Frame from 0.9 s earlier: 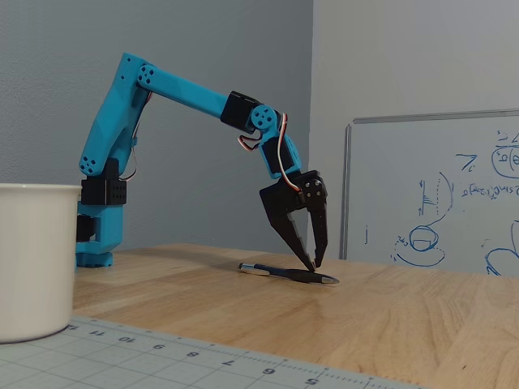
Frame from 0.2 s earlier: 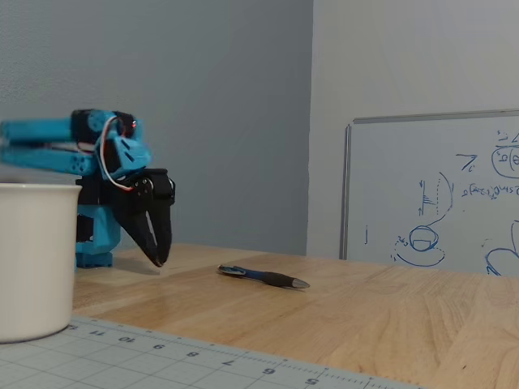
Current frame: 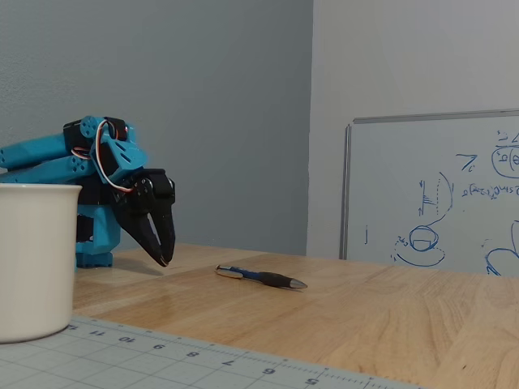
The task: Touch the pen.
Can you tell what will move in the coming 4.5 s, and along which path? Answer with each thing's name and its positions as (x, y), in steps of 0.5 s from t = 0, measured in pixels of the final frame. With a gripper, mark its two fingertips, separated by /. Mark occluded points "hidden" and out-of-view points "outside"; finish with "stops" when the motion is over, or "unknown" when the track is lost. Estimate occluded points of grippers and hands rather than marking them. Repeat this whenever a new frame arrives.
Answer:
gripper: (168, 266)/(168, 266) (180, 253)/(181, 253) (237, 220)/(237, 220) (276, 263)/(276, 263) (268, 280)/(268, 280) (282, 270)/(283, 270) (286, 268)/(286, 268) (285, 269)/(285, 269) (283, 275)/(283, 275) (283, 275)/(283, 275)

